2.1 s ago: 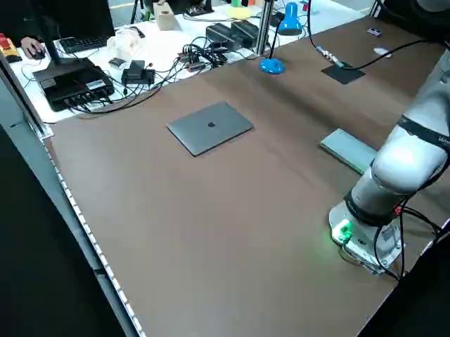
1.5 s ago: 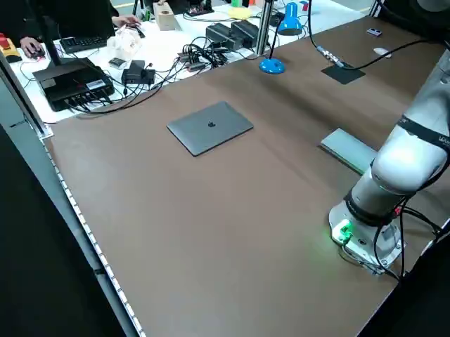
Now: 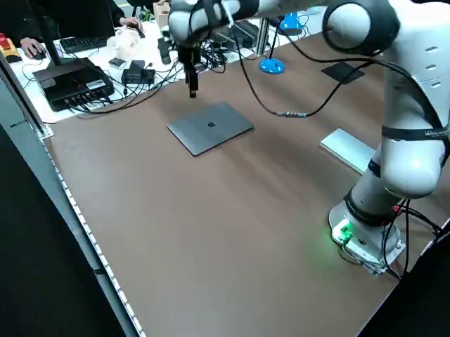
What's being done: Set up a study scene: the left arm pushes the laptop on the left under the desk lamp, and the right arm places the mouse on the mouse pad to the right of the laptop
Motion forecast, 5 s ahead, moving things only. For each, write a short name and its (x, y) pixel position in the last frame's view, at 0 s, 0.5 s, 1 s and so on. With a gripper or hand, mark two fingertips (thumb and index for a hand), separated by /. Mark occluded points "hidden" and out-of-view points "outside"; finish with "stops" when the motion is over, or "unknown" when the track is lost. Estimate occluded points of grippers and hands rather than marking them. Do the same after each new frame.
gray closed laptop: (210, 128) (210, 128) (211, 127) (213, 126) (215, 125) (225, 121) (237, 116) (253, 111) (269, 106) (286, 101) (299, 96)
left gripper: (191, 97)/(194, 98) (182, 124)/(184, 125) (177, 140)/(180, 142) (181, 142)/(184, 143) (185, 143)/(188, 144) (197, 140)/(200, 141) (212, 135)/(215, 136) (230, 129)/(232, 129) (249, 121)/(252, 121) (268, 113)/(271, 114) (285, 109)/(287, 110)

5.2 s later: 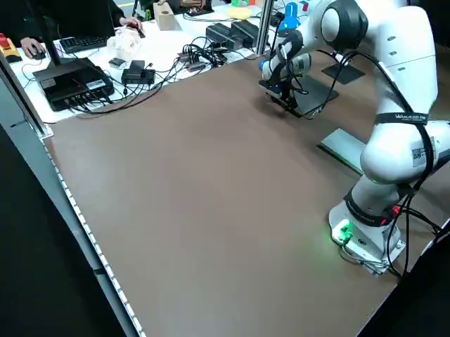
left gripper: (291, 108)/(294, 109) (293, 107)/(296, 108) (289, 102)/(292, 103) (275, 93)/(278, 94) (261, 83)/(264, 84) (251, 75)/(254, 76) outside outside outside outside outside
right gripper: (335, 60)/(347, 56) (334, 64)/(348, 60) (334, 63)/(348, 59) (334, 55)/(349, 51) (335, 51)/(349, 46) outside outside outside outside outside outside
hand on the right: (133, 26)/(141, 29) (129, 26)/(137, 27) (126, 26)/(134, 26) (122, 27)/(131, 26) stops

